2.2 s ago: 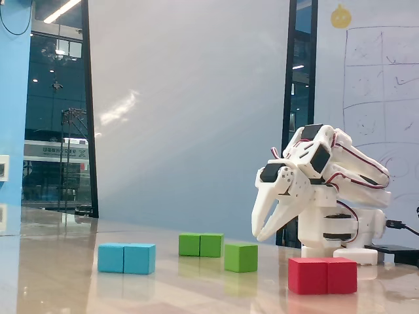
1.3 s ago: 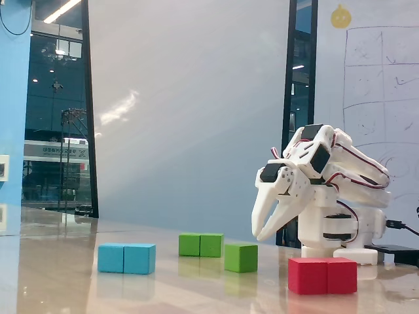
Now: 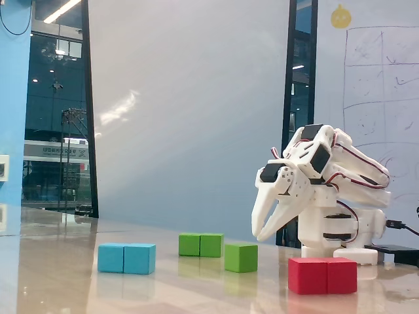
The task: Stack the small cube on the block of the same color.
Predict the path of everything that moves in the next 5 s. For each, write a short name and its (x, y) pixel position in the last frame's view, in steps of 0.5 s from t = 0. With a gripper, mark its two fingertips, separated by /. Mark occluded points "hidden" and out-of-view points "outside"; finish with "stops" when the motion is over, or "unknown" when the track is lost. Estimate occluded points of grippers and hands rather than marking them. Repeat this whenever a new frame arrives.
gripper: (257, 240)/(257, 240) (254, 224)/(254, 224) (232, 188)/(232, 188) (236, 221)/(236, 221) (245, 231)/(245, 231) (245, 235)/(228, 233) (255, 233)/(222, 234) (258, 245)/(226, 250) (258, 255)/(226, 263) (254, 258)/(222, 265) (253, 261)/(238, 265)

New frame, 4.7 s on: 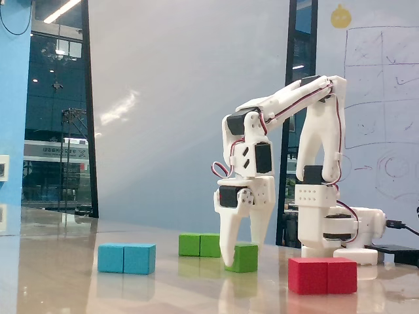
small green cube: (241, 258) (242, 256) (206, 232) (187, 210) (183, 200) (193, 208) (203, 218) (204, 220) (201, 220) stops
gripper: (254, 261)/(233, 266) (253, 261)/(238, 265) (212, 239)/(193, 237) (186, 213)/(168, 209) (189, 208)/(171, 205) (197, 213)/(180, 211) (215, 227)/(197, 227) (214, 227)/(196, 227) (207, 227)/(190, 226) stops

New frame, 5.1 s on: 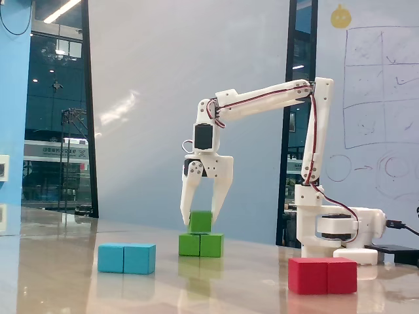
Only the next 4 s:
gripper: (208, 227)/(189, 226) (208, 227)/(185, 226) (206, 228)/(182, 228) (207, 231)/(185, 231) (222, 219)/(197, 213) (243, 237)/(220, 226) (254, 242)/(234, 228) (256, 244)/(246, 235) (257, 242)/(257, 241)

